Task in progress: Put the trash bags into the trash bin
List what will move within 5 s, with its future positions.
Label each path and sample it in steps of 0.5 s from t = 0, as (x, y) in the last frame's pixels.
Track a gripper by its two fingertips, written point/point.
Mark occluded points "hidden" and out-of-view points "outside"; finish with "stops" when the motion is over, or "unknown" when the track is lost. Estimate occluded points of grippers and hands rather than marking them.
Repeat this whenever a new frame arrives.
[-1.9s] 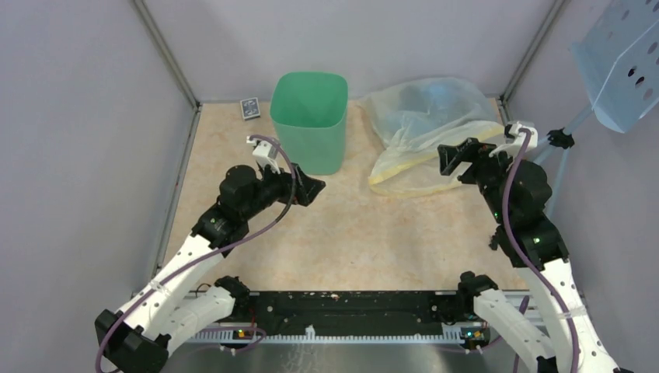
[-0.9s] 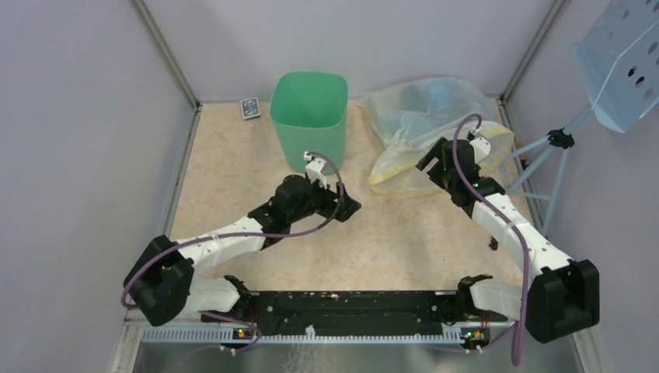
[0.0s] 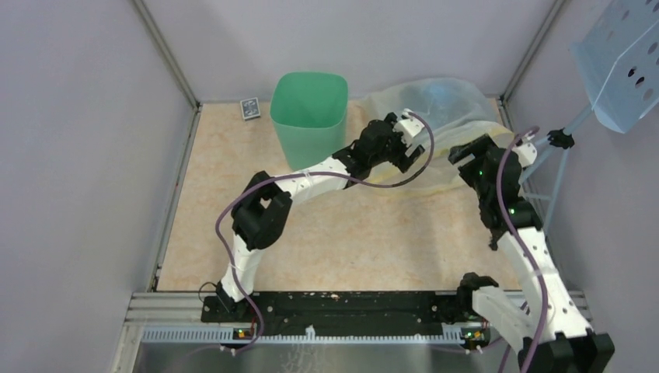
blue plastic trash bag: hidden (460, 145) (440, 148) (425, 164) (417, 172) (410, 175) (414, 174) (415, 172) (403, 167) (402, 173) (402, 179)
large clear bag with yellow rim: (431, 134) (433, 134) (433, 137) (434, 150) (431, 164) (426, 167) (421, 166) (420, 165) (411, 157) stops
robot's left gripper: (400, 134)/(418, 155) (416, 137)/(416, 137) (422, 130)/(422, 130) (424, 154)/(424, 154) (414, 158)/(414, 158) (404, 164)/(404, 164) (396, 159)/(396, 159) (398, 145)/(398, 145) (378, 119)/(378, 119) (384, 141)/(402, 155) (372, 176)/(390, 186)
robot's right gripper: (454, 148)/(471, 166) (437, 182)/(440, 184) (407, 188)/(407, 188) (408, 178)/(409, 184) (411, 171)/(418, 187) (405, 169)/(410, 179) (417, 163)/(417, 163) (412, 178)/(424, 185) (418, 163)/(437, 167) (417, 137)/(438, 139) (410, 157)/(437, 158)

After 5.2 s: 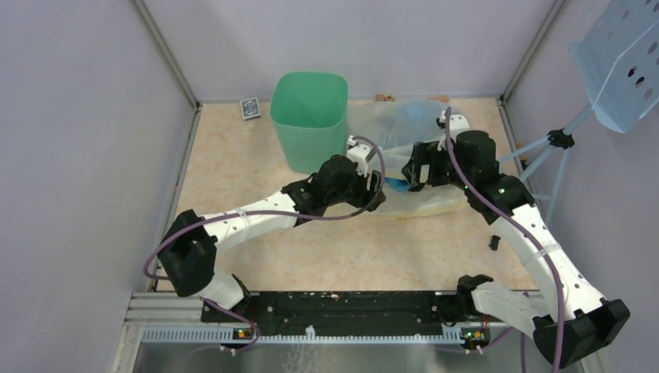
blue plastic trash bag: (402, 182) (399, 181) (404, 171) (400, 170) (402, 170) (393, 179) (355, 200) (326, 193) (314, 191) (324, 192) (338, 185)
large clear bag with yellow rim: (412, 159) (407, 160) (409, 161) (410, 161) (408, 161) (409, 160) (414, 162) (421, 145) (428, 130) (430, 130) (432, 127)
robot's left gripper: (367, 188)/(384, 196) (361, 168)/(377, 173) (371, 178)/(384, 182) (377, 186)/(395, 185) (388, 182)/(397, 178) (384, 187)/(384, 187) (349, 192)/(349, 192) (303, 179)/(303, 179) (299, 186)/(299, 186) (316, 186)/(316, 186) (328, 175)/(328, 175)
robot's right gripper: (404, 169)/(432, 164) (390, 168)/(411, 148) (396, 136)/(397, 136) (386, 131)/(386, 131) (385, 134)/(385, 134) (392, 134)/(392, 134) (376, 179)/(377, 179) (399, 174)/(399, 174) (420, 132)/(426, 133) (388, 148)/(411, 146) (360, 228)/(373, 210)

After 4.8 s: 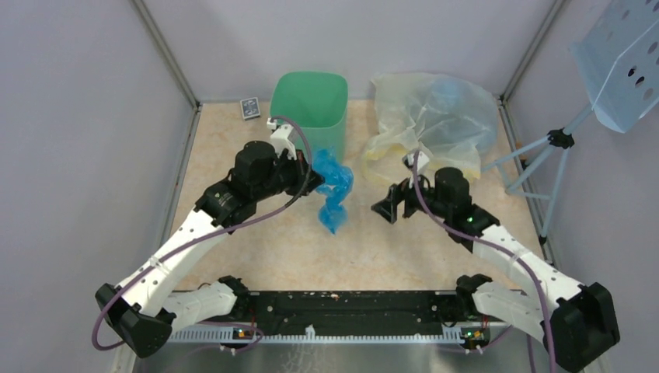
blue plastic trash bag: (333, 188) (346, 181) (345, 184) (357, 199) (356, 204) (352, 206) (351, 206) (353, 202) (359, 192) (371, 193) (369, 212)
robot's left gripper: (324, 179)/(324, 179) (335, 173)/(335, 173) (309, 183)/(309, 183) (303, 202)/(303, 202) (306, 205)/(306, 205) (303, 206)/(303, 206) (303, 206)/(303, 206) (295, 202)/(295, 202) (301, 203)/(301, 203) (350, 223)/(350, 223) (356, 201)/(356, 201)
robot's right gripper: (372, 206)/(388, 193) (354, 216)/(360, 208) (373, 203)/(373, 203) (404, 200)/(405, 200) (389, 201)/(404, 203) (405, 212)/(421, 216) (404, 216)/(413, 219) (416, 213)/(416, 213) (434, 169)/(434, 169) (409, 127)/(415, 128) (389, 175)/(409, 168)

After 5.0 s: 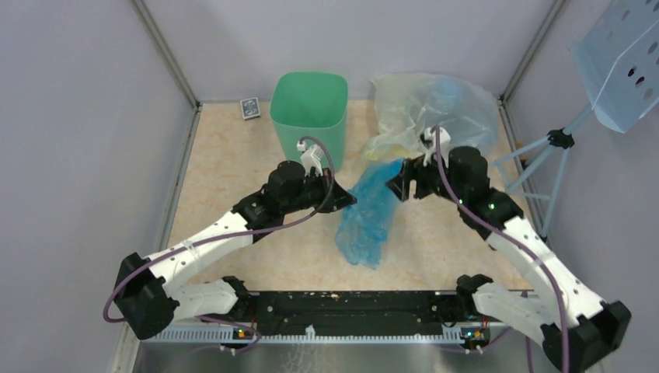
blue plastic trash bag: (369, 213) (361, 209) (358, 211) (355, 208) (354, 207) (351, 205) (349, 207) (346, 207) (344, 209) (337, 206) (346, 207)
robot's left gripper: (356, 199)/(356, 199) (357, 193)/(357, 193) (326, 189)/(350, 192) (310, 210)/(332, 221) (324, 206)/(339, 213) (317, 187)/(317, 187) (310, 187)/(310, 187) (313, 189)/(313, 189) (314, 189)/(314, 189) (295, 172)/(295, 172) (296, 176)/(296, 176)
robot's right gripper: (386, 182)/(406, 173) (362, 223)/(371, 212) (368, 203)/(368, 203) (365, 193)/(365, 193) (366, 198)/(366, 198) (399, 186)/(424, 184) (383, 197)/(407, 191) (369, 228)/(389, 216) (355, 245)/(375, 230) (389, 215)/(395, 215) (406, 201)/(421, 201)

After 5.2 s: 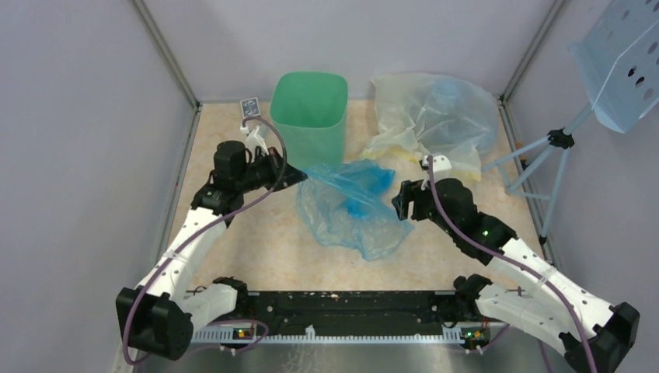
blue plastic trash bag: (351, 207) (344, 211) (343, 208) (349, 193) (369, 202) (358, 207) (373, 202) (369, 204) (353, 212) (359, 211) (377, 204)
robot's left gripper: (306, 175)/(306, 175) (315, 176)/(315, 176) (320, 180)/(320, 180) (318, 175)/(318, 175) (339, 191)/(339, 191) (348, 175)/(348, 175) (337, 159)/(337, 159) (353, 164)/(353, 164) (366, 172)/(366, 172) (362, 185)/(362, 185) (391, 201)/(391, 201)
robot's right gripper: (393, 200)/(415, 194) (360, 213)/(360, 213) (327, 219)/(327, 218) (344, 205)/(345, 205) (357, 178)/(357, 178) (351, 190)/(351, 190) (394, 181)/(394, 181) (362, 200)/(362, 200) (338, 211)/(338, 211) (338, 202)/(338, 202) (332, 186)/(332, 186)

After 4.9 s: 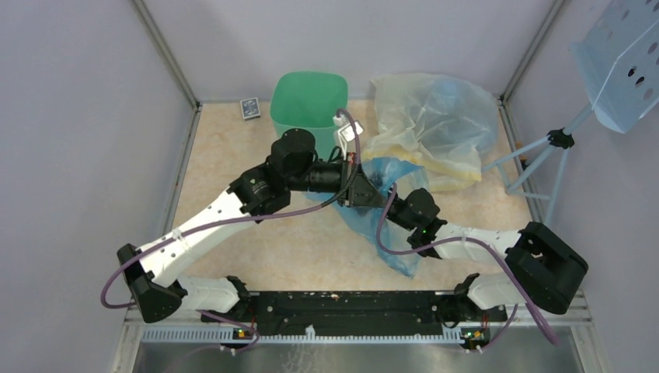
blue plastic trash bag: (377, 205) (384, 203) (399, 203) (407, 202) (406, 198) (403, 194) (386, 191) (367, 188) (376, 199) (381, 212) (375, 215)
robot's left gripper: (388, 202)/(388, 202) (412, 166)/(412, 166) (413, 138)/(413, 138) (392, 164)/(392, 164) (350, 164)/(350, 164) (316, 201)/(316, 201) (317, 188)/(317, 188) (302, 141)/(302, 141) (315, 155)/(315, 155) (324, 154)/(324, 154) (332, 152)/(332, 152)
robot's right gripper: (333, 186)/(333, 186) (325, 198)/(325, 198) (345, 197)/(345, 197) (386, 183)/(386, 183) (409, 183)/(410, 183) (415, 182)/(415, 183) (373, 185)/(376, 184) (366, 203)/(375, 197) (356, 202)/(373, 184) (370, 181)/(390, 155) (366, 180)/(388, 150)

